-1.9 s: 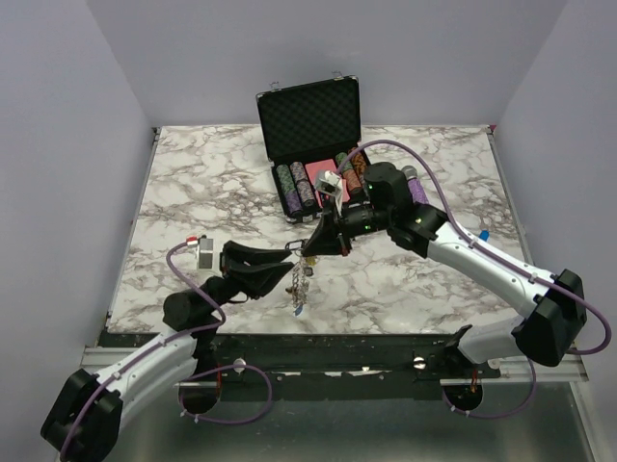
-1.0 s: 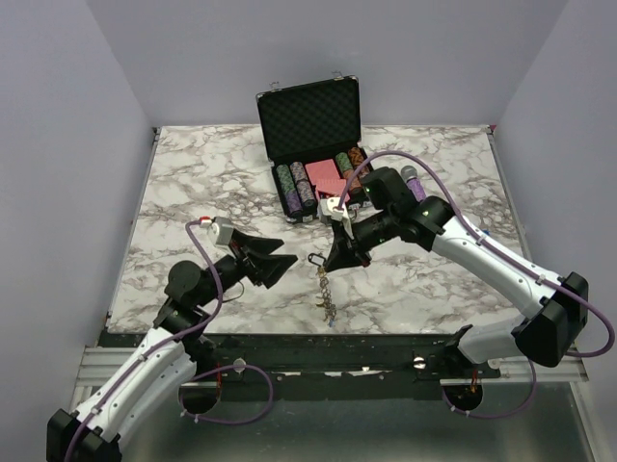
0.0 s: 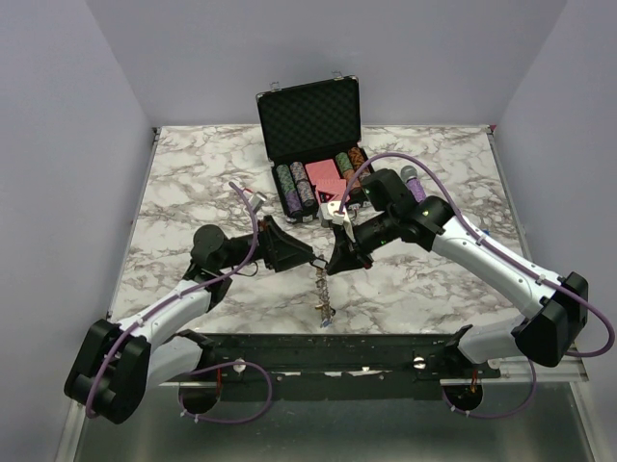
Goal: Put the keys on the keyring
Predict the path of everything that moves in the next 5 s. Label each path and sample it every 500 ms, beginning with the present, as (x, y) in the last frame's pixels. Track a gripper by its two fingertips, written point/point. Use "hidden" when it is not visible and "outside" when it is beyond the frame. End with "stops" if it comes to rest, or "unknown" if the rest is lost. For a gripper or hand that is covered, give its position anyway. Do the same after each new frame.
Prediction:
key with black tag: (318, 263) (319, 263) (319, 264) (319, 265) (318, 265) (312, 271) (308, 272) (313, 275) (315, 276) stops
robot's left gripper: (312, 247)/(315, 254) (315, 252)/(317, 256) (315, 254)/(317, 257) (316, 260)/(317, 262) (315, 263)/(315, 263) (307, 268)/(307, 268) (302, 271)/(302, 271) (312, 278)/(312, 278) (310, 279)/(313, 282) (300, 263)/(304, 274) (312, 240)/(324, 250)

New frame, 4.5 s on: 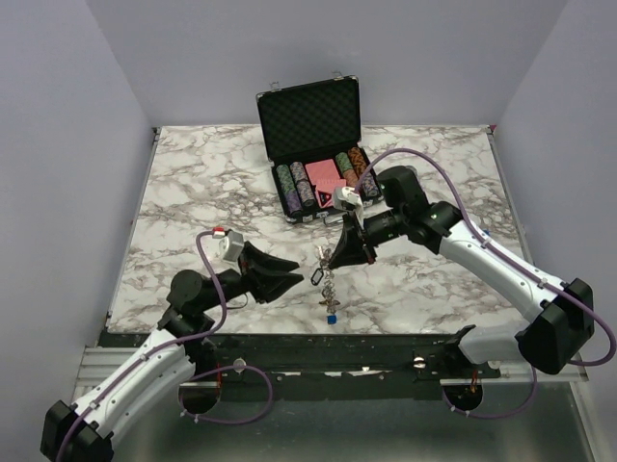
robot's left gripper: (299, 263)/(303, 274) (311, 240)/(323, 251) (323, 233)/(336, 240) (324, 244)/(330, 248) (315, 248)/(324, 253) (294, 262)/(310, 272) (307, 253)/(316, 275) (327, 264)/(330, 280) (330, 267)/(332, 276) (331, 268)/(332, 272) (332, 270)/(332, 270)

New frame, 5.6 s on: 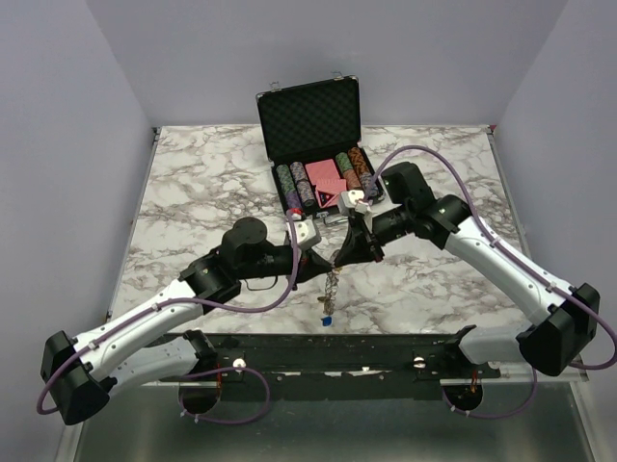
key with black tag: (330, 269) (328, 272) (327, 272) (327, 272) (322, 272) (315, 275) (317, 277) (319, 274) (319, 277) (320, 273) (320, 271)
robot's left gripper: (332, 268)/(332, 268) (329, 269)/(329, 269) (329, 269)/(329, 269) (327, 267)/(327, 267) (288, 251)/(307, 280) (292, 245)/(309, 276) (305, 255)/(313, 276) (311, 255)/(317, 272) (315, 257)/(319, 269) (315, 265)/(315, 265) (310, 266)/(310, 266)

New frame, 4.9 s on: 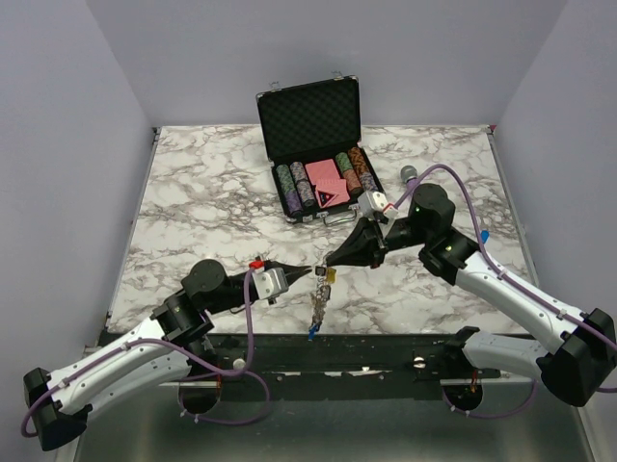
large metal keyring with small rings and keys: (321, 292) (329, 278) (326, 272) (330, 294) (326, 287) (333, 293) (330, 292) (330, 287) (332, 290) (333, 293) (331, 288)
robot's left gripper: (311, 268)/(311, 268) (309, 268)/(309, 268) (310, 273)/(310, 273) (316, 278)/(316, 278) (298, 263)/(312, 291) (299, 255)/(315, 286) (321, 263)/(327, 278) (325, 268)/(329, 278) (331, 272)/(333, 277) stops
robot's right gripper: (327, 260)/(327, 260) (327, 261)/(327, 261) (328, 261)/(328, 261) (328, 263)/(328, 263) (329, 266)/(329, 266) (331, 271)/(331, 271) stops

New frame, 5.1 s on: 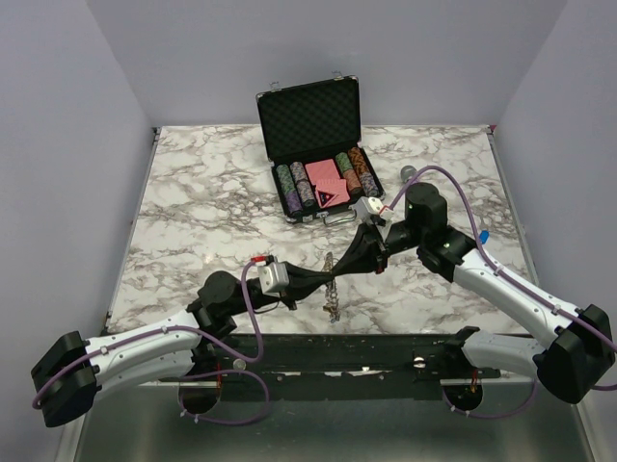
large metal keyring with small rings and keys: (331, 288) (331, 287) (332, 287) (333, 287) (332, 292) (338, 297) (334, 287) (334, 290) stops
robot's left gripper: (333, 275)/(333, 275) (333, 274)/(333, 274) (329, 275)/(329, 275) (331, 271)/(331, 271) (328, 267)/(329, 271) (309, 267)/(317, 292) (320, 267)/(324, 282) (325, 271)/(328, 282) (328, 275)/(329, 279) stops

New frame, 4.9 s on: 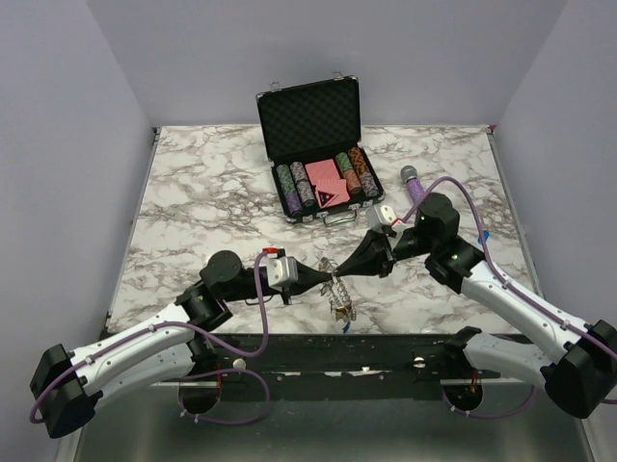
key with black tag: (327, 286) (340, 284) (335, 282) (331, 281) stops
robot's left gripper: (332, 276)/(332, 276) (333, 277)/(333, 277) (328, 274)/(329, 281) (324, 265)/(327, 277) (333, 271)/(335, 281) (330, 272)/(332, 283) (337, 275)/(338, 284) (337, 280)/(337, 280) (332, 277)/(332, 277) (333, 272)/(333, 272) (335, 272)/(335, 272)

